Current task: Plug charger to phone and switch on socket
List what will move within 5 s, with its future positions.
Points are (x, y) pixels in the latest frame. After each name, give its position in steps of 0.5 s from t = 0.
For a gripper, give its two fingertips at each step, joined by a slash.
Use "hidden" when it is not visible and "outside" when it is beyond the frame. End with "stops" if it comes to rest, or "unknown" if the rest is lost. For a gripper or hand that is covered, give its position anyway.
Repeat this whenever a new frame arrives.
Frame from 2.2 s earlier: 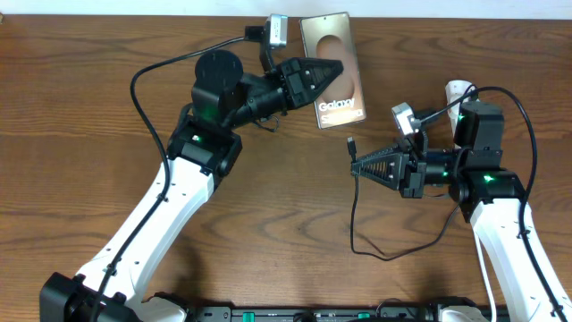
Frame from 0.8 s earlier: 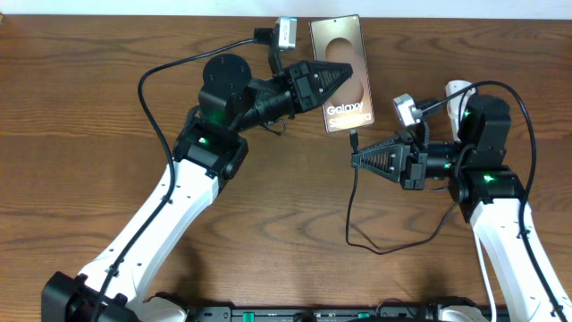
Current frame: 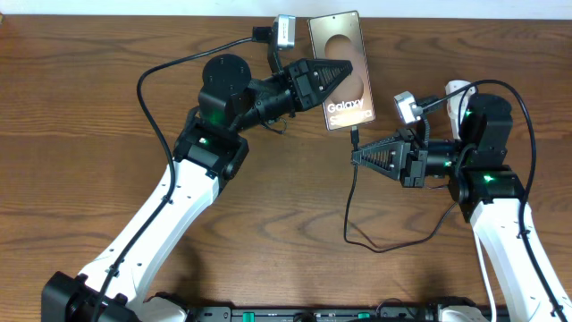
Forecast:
Galaxy smartphone: (341, 71) (341, 71) (346, 72) (346, 71) (348, 68) (350, 68) (349, 72) (349, 72) (351, 77) (354, 82) (357, 96)
black charger cable plug: (355, 137) (355, 137) (357, 138) (357, 137) (357, 136) (357, 137) (356, 138) (356, 139) (356, 143) (356, 148) (354, 159)
robot's left gripper: (352, 64)/(353, 64) (353, 65)/(354, 65) (358, 67)/(359, 67) (358, 66)/(359, 66) (361, 60)/(362, 60) (362, 63)/(363, 64) (360, 67)/(361, 67) (362, 70)/(363, 70) (363, 73)/(364, 74) (365, 76)/(366, 76) (368, 92)/(369, 93)
robot's right gripper: (354, 155)/(354, 155) (354, 155)/(354, 155) (354, 155)/(354, 155) (354, 153)/(354, 153) (354, 151)/(354, 151) (355, 152)/(355, 152) (355, 152)/(355, 152) (355, 152)/(355, 152) (355, 149)/(355, 149) (356, 149)/(354, 144) (358, 150)/(354, 134)

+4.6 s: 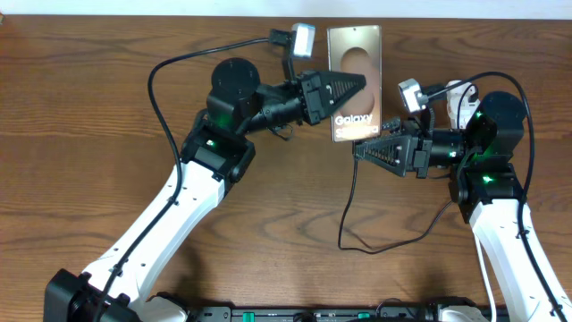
Galaxy smartphone: (355, 83) (358, 99) (360, 105) (360, 108) (357, 102) (324, 115) (310, 139) (309, 143) stops
black charger cable plug: (356, 148) (354, 161) (352, 167) (349, 168) (345, 160) (320, 165) (308, 181) stops
robot's left gripper: (367, 80)/(368, 80) (369, 95)/(369, 95) (371, 103)/(372, 103) (358, 96)/(374, 101) (295, 56)/(315, 54) stops
robot's right gripper: (357, 150)/(354, 140) (358, 149)/(354, 133) (356, 143)/(355, 138) (356, 141)/(356, 141) (352, 132)/(352, 132) (323, 140)/(323, 140) (311, 159)/(311, 159) (310, 163)/(310, 163) (307, 160)/(314, 162) (314, 153)/(329, 157) (324, 142)/(346, 145)

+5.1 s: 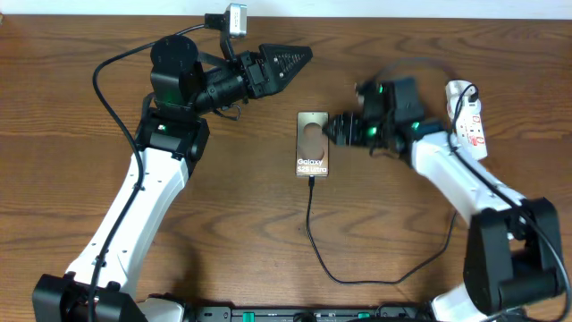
robot's right gripper: (325, 126)/(350, 128) (375, 74)/(419, 67) (460, 65)/(508, 70) (525, 93)/outside (502, 120)/(541, 140) (491, 121)/(527, 140) (491, 116)/(527, 135) (483, 119)/(517, 138) (484, 117)/(517, 136) stops

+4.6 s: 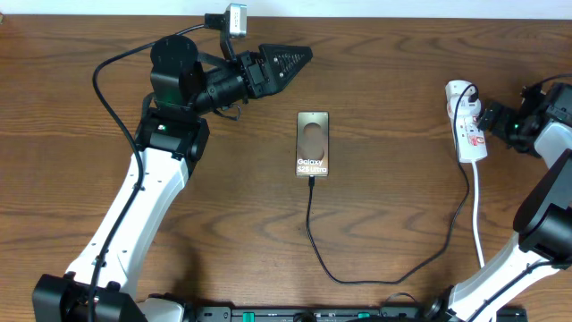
robot's right gripper: (481, 117)/(515, 134) (479, 116)/(514, 132) (479, 117)/(514, 133) (478, 118)/(514, 134) (478, 117)/(515, 132) (477, 117)/(514, 133) (475, 120)/(511, 135) (467, 124)/(504, 137) (475, 113)/(514, 126) stops

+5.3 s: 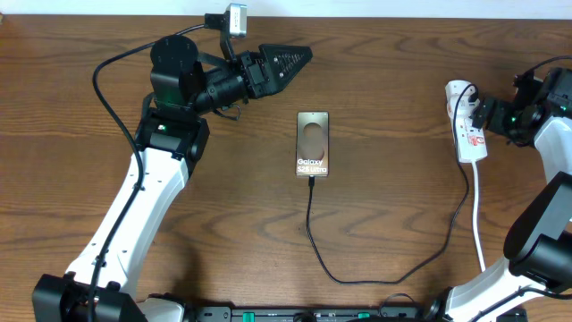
robot's right gripper: (475, 113)/(515, 126) (482, 106)/(523, 118) (509, 80)/(559, 92) (509, 79)/(559, 92) (497, 95)/(545, 108) (457, 121)/(504, 128) (410, 147)/(454, 145) (437, 147)/(489, 149) (423, 168)/(471, 167) (403, 191)/(446, 188) (394, 206)/(436, 202)

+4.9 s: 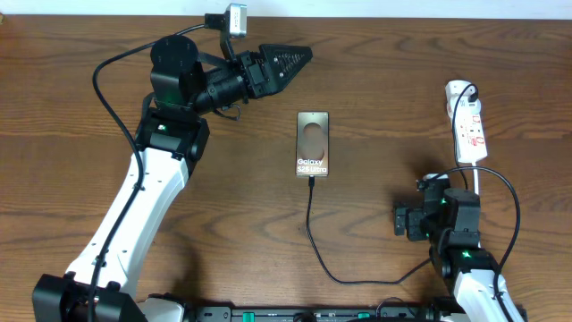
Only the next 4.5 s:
robot's right gripper: (395, 206)/(436, 202) (394, 203)/(435, 199) (391, 211)/(431, 207) (390, 216)/(430, 212) (390, 220)/(431, 216) (393, 211)/(435, 206) (402, 192)/(448, 187) (409, 185)/(459, 180) stops

